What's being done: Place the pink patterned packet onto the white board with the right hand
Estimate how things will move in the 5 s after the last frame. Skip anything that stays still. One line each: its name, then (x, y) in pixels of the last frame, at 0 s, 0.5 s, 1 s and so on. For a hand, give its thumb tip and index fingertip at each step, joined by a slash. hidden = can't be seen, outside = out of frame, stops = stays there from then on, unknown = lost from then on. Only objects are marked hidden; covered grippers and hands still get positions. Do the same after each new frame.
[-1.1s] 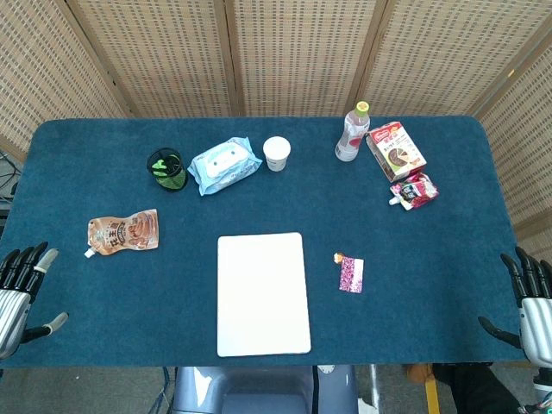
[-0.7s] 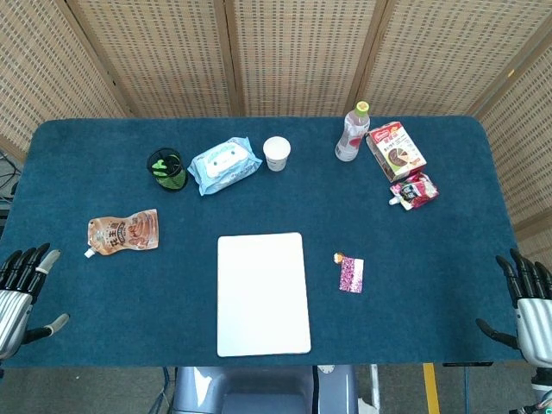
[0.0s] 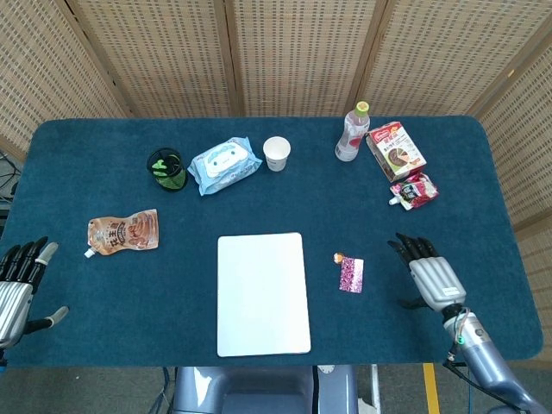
pink patterned packet: (351, 275) (351, 275) (351, 275) (351, 275) (351, 276) (345, 276) (311, 272) (272, 277) (267, 267) stops
right robot hand: (400, 303)/(388, 241) (367, 295)/(358, 246) (358, 295)/(351, 249) (354, 296)/(349, 253) (355, 296)/(353, 256) (351, 294)/(349, 255) (318, 287)/(312, 250) (282, 292)/(272, 250) (296, 280)/(284, 226) (329, 270)/(323, 236) (336, 268)/(333, 240)

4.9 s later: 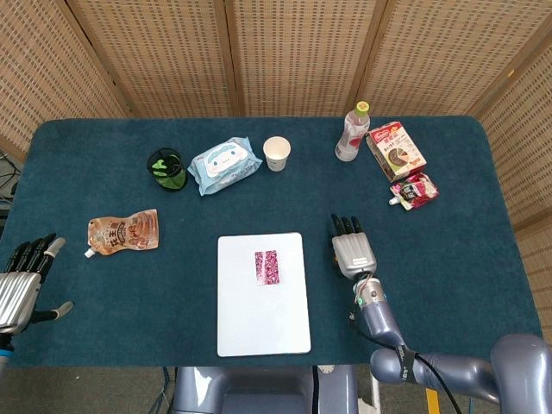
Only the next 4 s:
small round orange piece: (339, 258) (339, 258) (339, 258) (340, 259) (309, 255) (276, 260) (269, 265) stops
right robot hand: (336, 268)/(332, 240) (341, 268)/(336, 243) (339, 265)/(336, 249) (341, 265)/(337, 250) (310, 264)/(307, 245) (278, 270)/(272, 251) (272, 273)/(266, 255) (271, 276)/(254, 225) (315, 254)/(300, 198)

